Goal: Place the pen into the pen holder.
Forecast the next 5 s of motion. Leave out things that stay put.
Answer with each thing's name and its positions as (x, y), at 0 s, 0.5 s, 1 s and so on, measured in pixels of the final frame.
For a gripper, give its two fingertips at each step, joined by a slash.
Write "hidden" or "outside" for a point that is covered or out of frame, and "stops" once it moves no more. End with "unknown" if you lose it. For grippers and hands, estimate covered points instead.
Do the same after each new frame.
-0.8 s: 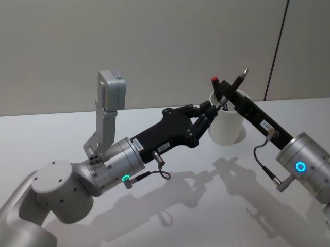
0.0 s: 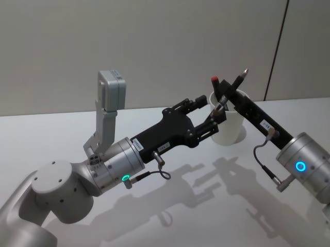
black and silver pen: (223, 102) (229, 90) (238, 75) (252, 55) (261, 51) (263, 59) (250, 69) (241, 87) (239, 110) stops
robot's left gripper: (207, 102)/(223, 115) (202, 99)/(228, 120) stops
robot's right gripper: (223, 83)/(225, 85) (226, 77)/(229, 79) (241, 52)/(244, 53) (251, 33)/(255, 32) (257, 33)/(262, 32) (259, 42)/(264, 40) (244, 54)/(249, 52) (230, 63)/(235, 61) (219, 68)/(235, 61) (212, 69)/(242, 57) (223, 61)/(254, 50)

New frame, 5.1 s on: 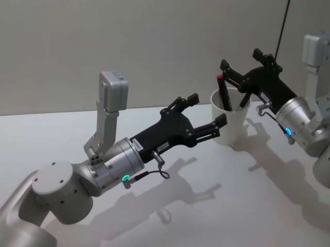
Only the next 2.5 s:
robot's left gripper: (199, 99)/(225, 120) (182, 98)/(210, 117) (162, 94)/(193, 112) (142, 88)/(174, 105) (137, 87)/(170, 104) (137, 87)/(170, 103)
robot's right gripper: (223, 62)/(255, 51) (233, 79)/(265, 68) (244, 98)/(278, 87) (253, 113)/(288, 102) stops

